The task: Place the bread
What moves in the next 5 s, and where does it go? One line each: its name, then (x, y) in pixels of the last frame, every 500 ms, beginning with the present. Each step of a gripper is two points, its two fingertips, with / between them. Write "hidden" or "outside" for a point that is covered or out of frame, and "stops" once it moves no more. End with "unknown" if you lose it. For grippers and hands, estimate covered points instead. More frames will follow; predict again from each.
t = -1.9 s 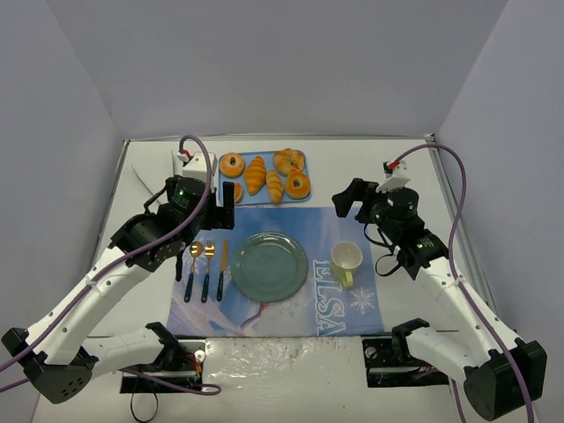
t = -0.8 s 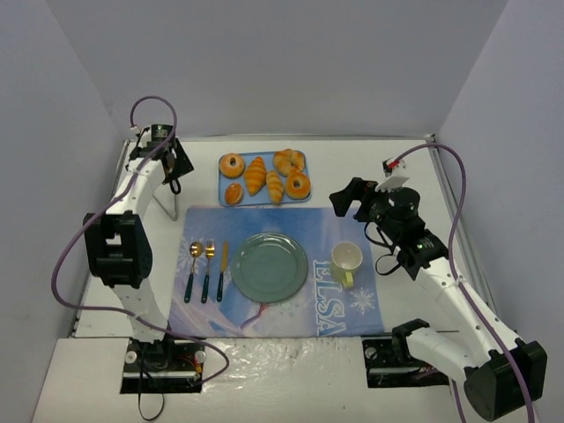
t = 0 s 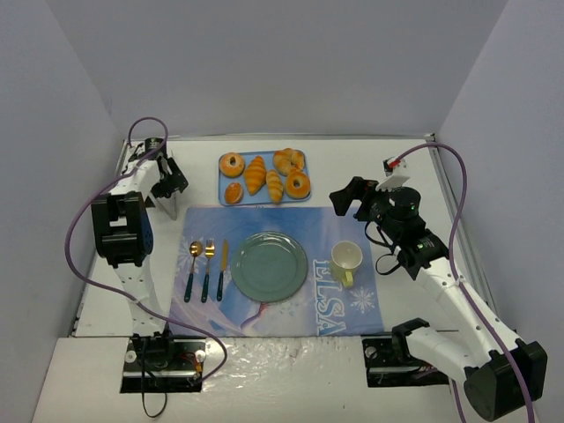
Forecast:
metal tongs: (160, 184) (160, 184) (161, 183) (162, 181) (157, 153) (187, 158) (224, 173) hidden hidden hidden (231, 203)
left gripper: (142, 167)/(172, 159) (143, 168)/(173, 159) (146, 165)/(169, 157) (151, 162)/(164, 157) (148, 139)/(158, 137) (175, 134)/(184, 133) (222, 154)/(232, 155) (226, 169)/(240, 171) (227, 176)/(244, 179) (228, 184)/(245, 186) (230, 188)/(247, 190)

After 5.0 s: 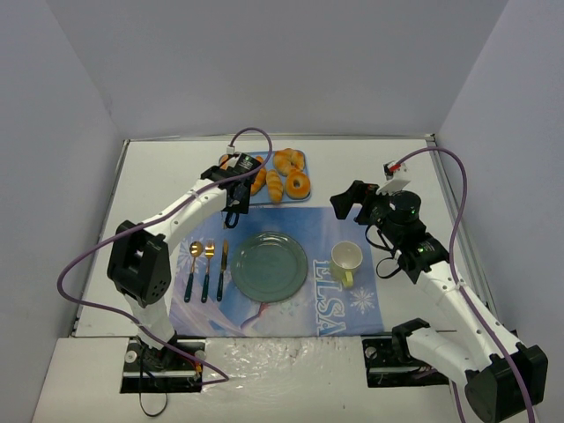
metal tongs: (231, 203) (231, 202) (233, 202) hidden hidden hidden (251, 263) (264, 276) (262, 274) (248, 247) hidden
small oval bun: hidden hidden hidden hidden hidden hidden (272, 246) (287, 257) stops
left gripper: (230, 188)/(247, 190) (233, 188)/(247, 191) (237, 190)/(249, 194) (237, 192)/(249, 197) (238, 195)/(249, 200) (242, 214)/(254, 220) (251, 238)/(261, 246) (270, 255)/(279, 264) (270, 250)/(282, 263) (255, 224)/(270, 234) (233, 178)/(250, 182)

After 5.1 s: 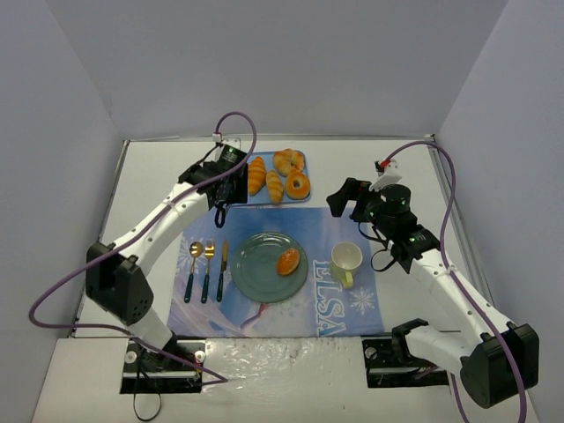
metal tongs: hidden hidden hidden (231, 167) (230, 167) hidden hidden hidden (231, 225) (237, 258) (247, 272)
pale-topped bagel: hidden (232, 164) (232, 164) hidden hidden hidden hidden hidden (247, 203) (253, 241) (264, 257)
left gripper: (228, 167)/(246, 170) (225, 140)/(243, 141) (225, 143)/(244, 144) (226, 148)/(246, 149) (228, 148)/(243, 149) (228, 145)/(242, 146) (227, 139)/(241, 140) (230, 167)/(243, 170) (233, 194)/(246, 199) (236, 228)/(248, 235) (248, 242)/(259, 251)

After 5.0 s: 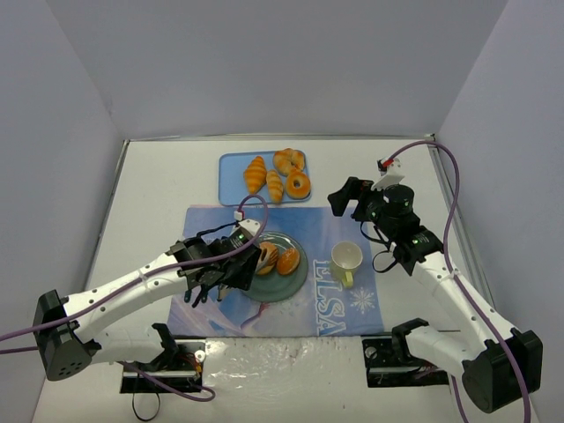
metal tongs: (248, 273) (248, 274) (227, 234) (185, 168) (170, 167) (161, 182) stops
left gripper: (248, 243)/(260, 252) (249, 242)/(264, 255) (220, 201)/(235, 208) (171, 139)/(182, 138) (156, 143)/(169, 139) (149, 163)/(167, 157) (142, 165)/(170, 156) (137, 155)/(167, 147) (159, 166)/(192, 163) (180, 177)/(218, 179) (185, 184)/(223, 186)

